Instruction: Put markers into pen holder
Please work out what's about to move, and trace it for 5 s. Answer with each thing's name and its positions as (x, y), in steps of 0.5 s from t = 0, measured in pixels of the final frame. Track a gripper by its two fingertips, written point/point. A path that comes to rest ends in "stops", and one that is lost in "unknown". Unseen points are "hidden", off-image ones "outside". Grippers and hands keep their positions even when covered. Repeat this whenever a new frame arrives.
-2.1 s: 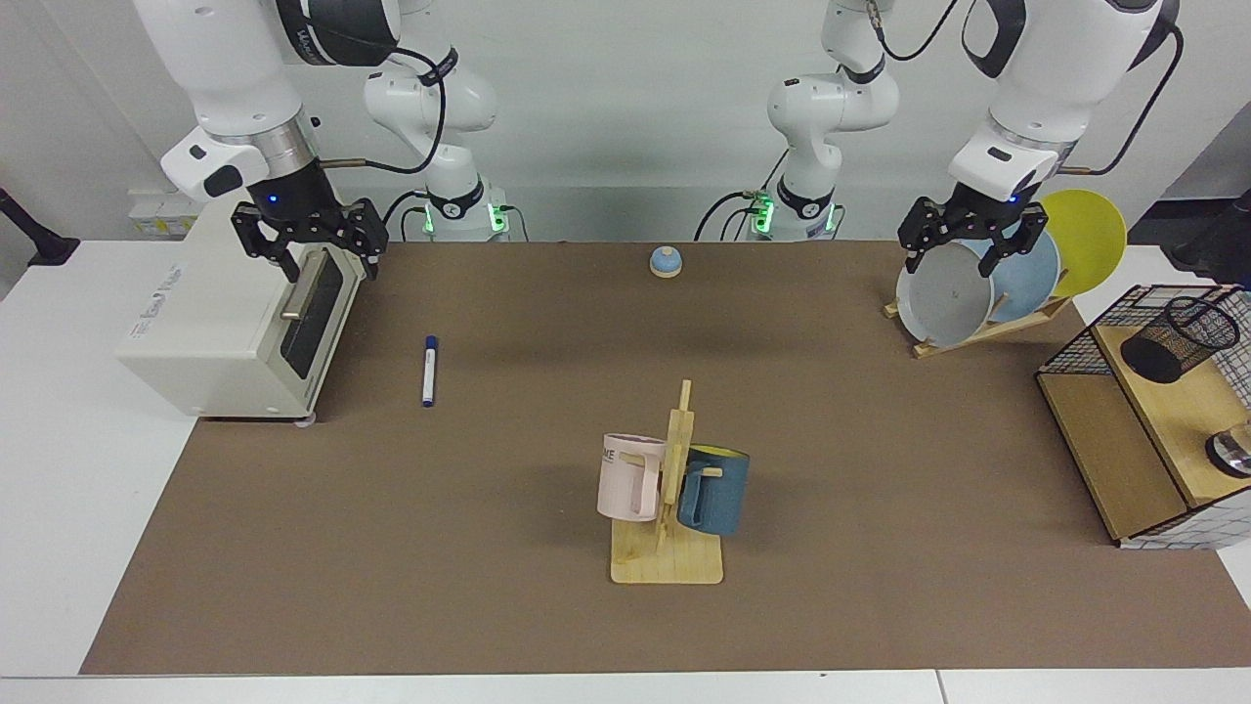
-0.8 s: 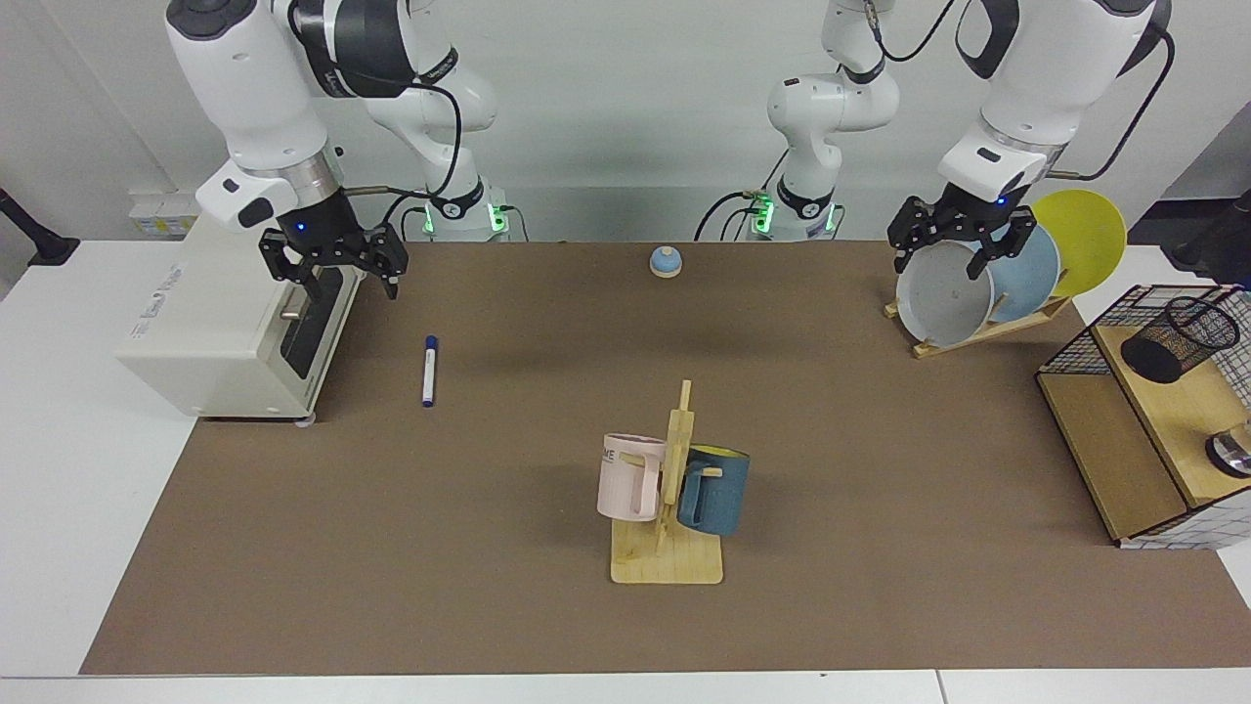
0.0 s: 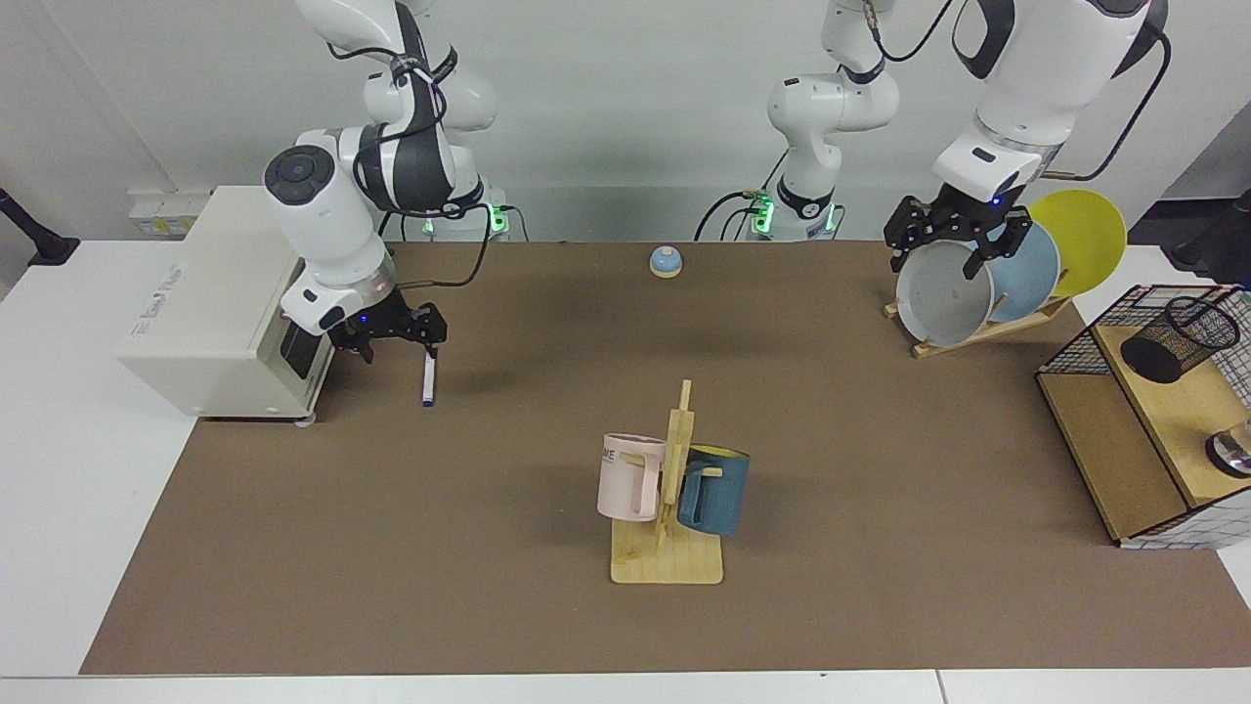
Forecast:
white marker with blue cap: (430, 372) (430, 372) (429, 372) (436, 374) (461, 370) (512, 345) (569, 310) (603, 295) (653, 292) (665, 292) (677, 293)
robot's left gripper: (896, 269)/(965, 275) (895, 270)/(963, 276) (895, 270)/(963, 276) (897, 269)/(965, 276) (903, 269)/(973, 275) (884, 261)/(955, 281) (864, 251)/(924, 287) (841, 242)/(883, 289) (775, 238)/(805, 285) (724, 246)/(745, 292) (699, 250)/(717, 290)
robot's right gripper: (383, 376)/(440, 372) (400, 397)/(449, 393) (406, 395)/(441, 392) (423, 394)/(432, 394) (457, 396)/(466, 397) (475, 362)/(484, 365) (552, 325)/(560, 329) (600, 311)/(605, 318) (632, 303)/(635, 310) (640, 303)/(643, 310) (645, 306)/(647, 313)

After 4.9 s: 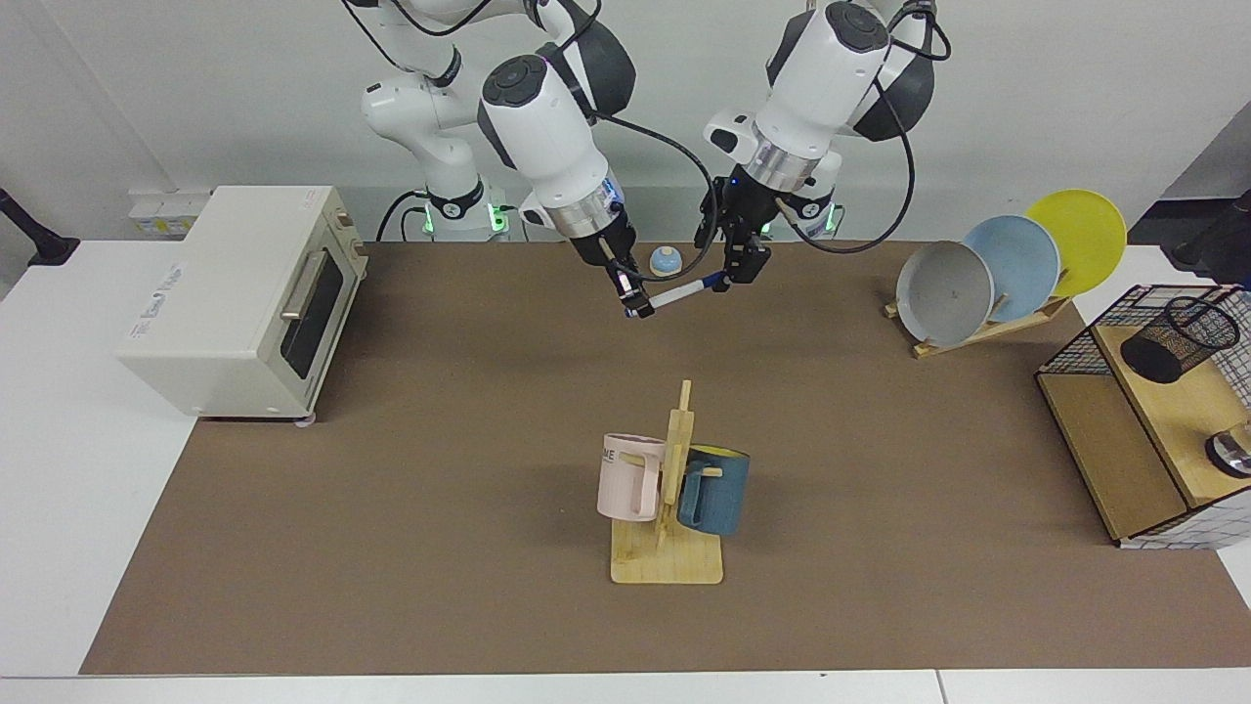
white marker with blue cap: (676, 293) (678, 291) (680, 289) (678, 287) (678, 288) (694, 292) (756, 296) (856, 297) (975, 289) (1093, 281) (1184, 291)
robot's left gripper: (700, 247)/(719, 290) (696, 259)/(712, 289) (705, 277)/(710, 286) (699, 275)/(704, 284) (702, 276)/(707, 285) (712, 280)/(717, 289) (774, 287)/(780, 295) (872, 277)/(878, 284) (993, 264)/(1000, 272) (1113, 248)/(1121, 257) (1244, 254)/outside
robot's right gripper: (645, 306)/(647, 313) (651, 302)/(654, 309) (652, 300)/(655, 307) (646, 285)/(659, 314) (553, 278)/(595, 307) (408, 299)/(470, 305) (359, 330)/(420, 334) (352, 328)/(413, 333) (334, 290)/(399, 293) stops

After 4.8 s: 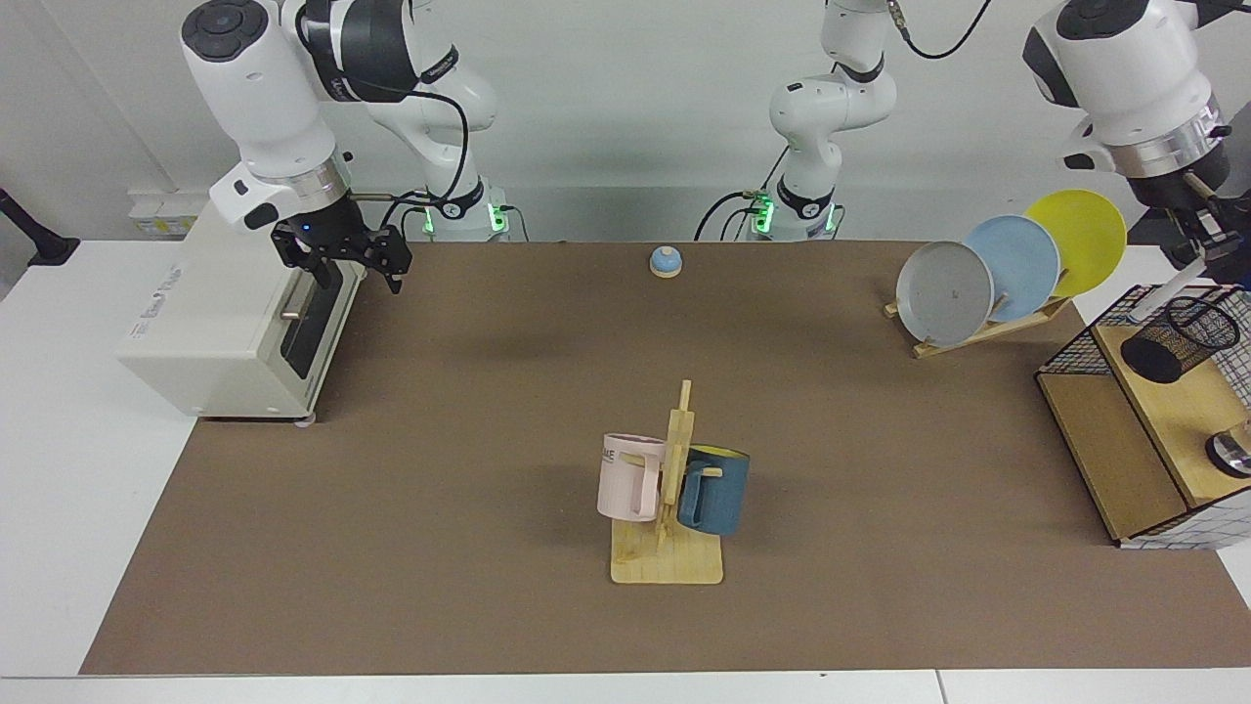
white marker with blue cap: (1173, 286) (1204, 300) (1224, 314) (1222, 322) (1216, 332) (1201, 337) stops
robot's left gripper: (1200, 253)/(1208, 262) outside outside outside outside outside (1154, 280)/(1207, 320) (1017, 296)/(1090, 326) (951, 309)/(1026, 319) (911, 301)/(979, 306) (894, 294)/(961, 298)

